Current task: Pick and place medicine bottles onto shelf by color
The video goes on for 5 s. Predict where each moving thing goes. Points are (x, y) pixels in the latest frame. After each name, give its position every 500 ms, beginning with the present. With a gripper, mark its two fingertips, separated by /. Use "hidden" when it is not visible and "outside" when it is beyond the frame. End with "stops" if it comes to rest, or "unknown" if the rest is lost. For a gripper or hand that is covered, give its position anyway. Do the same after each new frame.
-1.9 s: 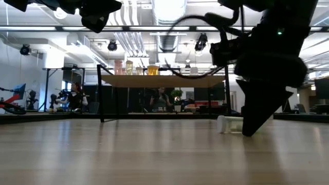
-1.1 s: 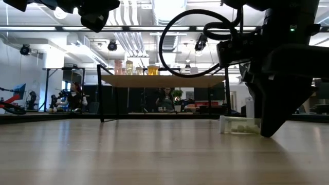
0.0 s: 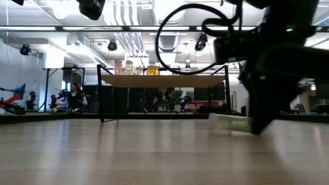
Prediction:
clear vial with green pills: (232, 123) (194, 65) hidden hidden hidden hidden hidden hidden hidden hidden (155, 3)
robot's right gripper: (252, 139)/(249, 136) (209, 80)/(208, 84) outside outside outside outside outside outside outside outside outside

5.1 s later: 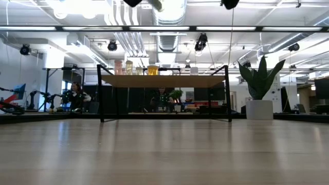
clear vial with green pills: (155, 3) (149, 29) (148, 42) (147, 55) (144, 66) (143, 69) stops
robot's left gripper: outside (148, 28)/(148, 25) (146, 44)/(146, 42) (146, 57)/(145, 56) (142, 66)/(143, 65) (142, 69)/(142, 68) (141, 68)/(141, 67) (139, 51)/(139, 50) (128, 21)/(125, 15) (82, 22)/(74, 9) (20, 63)/(11, 48)
robot's right gripper: outside outside outside/(190, 5) outside/(190, 6) outside/(190, 7) outside/(190, 7) outside/(190, 7) outside/(191, 7) outside/(191, 7) outside/(191, 8) outside

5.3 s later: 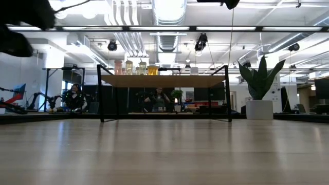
small translucent white bottle: hidden hidden hidden hidden hidden (111, 15) (132, 20) (150, 28) (152, 33) (151, 35) (151, 35)
robot's left gripper: outside outside outside outside outside (59, 33)/(47, 20) (136, 22)/(132, 15) (150, 34)/(147, 29) (147, 37)/(144, 32) (150, 38)/(147, 32) (151, 39)/(147, 34)
robot's right gripper: outside/(196, 3) outside/(196, 3) outside/(196, 3) outside/(196, 2) outside/(195, 2) outside/(196, 4) (196, 10)/(201, 15) (180, 24)/(182, 30) (160, 29)/(164, 36) (150, 44)/(155, 51) (149, 32)/(152, 40)

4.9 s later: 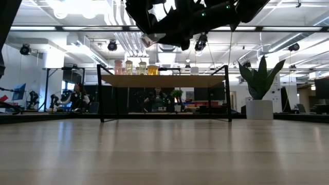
small translucent white bottle: (151, 35) (150, 35) (151, 35) (160, 35) (172, 42) (179, 50) (181, 58) (182, 65) (183, 70) stops
robot's left gripper: (151, 39)/(147, 34) (150, 39)/(147, 34) (149, 39)/(146, 34) (138, 18)/(136, 13) outside outside (128, 8)/(125, 2) (128, 10)/(126, 4) (128, 10)/(126, 4) (128, 11)/(126, 4) (128, 9)/(125, 2)
robot's right gripper: (148, 35)/(152, 43) (150, 33)/(152, 39) (151, 35)/(153, 39) (159, 34)/(161, 38) (172, 39)/(175, 41) (177, 53)/(179, 55) (179, 69)/(180, 70) (181, 71)/(182, 73) (181, 74)/(182, 75) (180, 71)/(183, 73) (183, 53)/(186, 57)

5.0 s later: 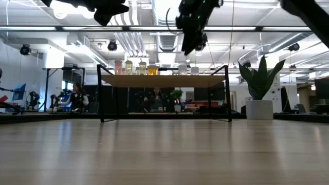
large white labeled bottle: hidden hidden hidden hidden hidden hidden hidden (286, 33) (240, 33) (207, 38) (205, 49)
robot's left gripper: (128, 9)/(125, 2) (125, 3)/outside outside (122, 0)/outside (122, 0)/outside (122, 1)/outside (121, 5)/outside (122, 5)/outside (122, 4)/outside (121, 5)/outside (121, 7)/outside
robot's right gripper: (183, 53)/(186, 57) (203, 9)/(200, 20) outside/(288, 18) outside outside outside outside outside (232, 21)/(234, 31) (205, 33)/(210, 39) (199, 45)/(204, 49)

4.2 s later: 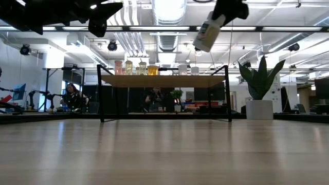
large white labeled bottle: (209, 32) (206, 42) (204, 53) (202, 63) stops
robot's left gripper: (122, 4)/outside (121, 6)/outside (121, 10)/(116, 0) (121, 12)/(116, 3) (121, 13)/(116, 4) (121, 13)/(116, 4) (121, 13)/(116, 4) (122, 15)/(117, 6) (130, 22)/(126, 13) (125, 24)/(119, 13) outside
robot's right gripper: (214, 24)/(217, 31) (198, 39)/(203, 44) (198, 43)/(203, 47) (203, 56)/(207, 59) (204, 61)/(208, 64) (202, 59)/(208, 63) (208, 41)/(214, 46) (212, 7)/(217, 13) outside/(211, 7) outside/(207, 7) outside/(204, 0)

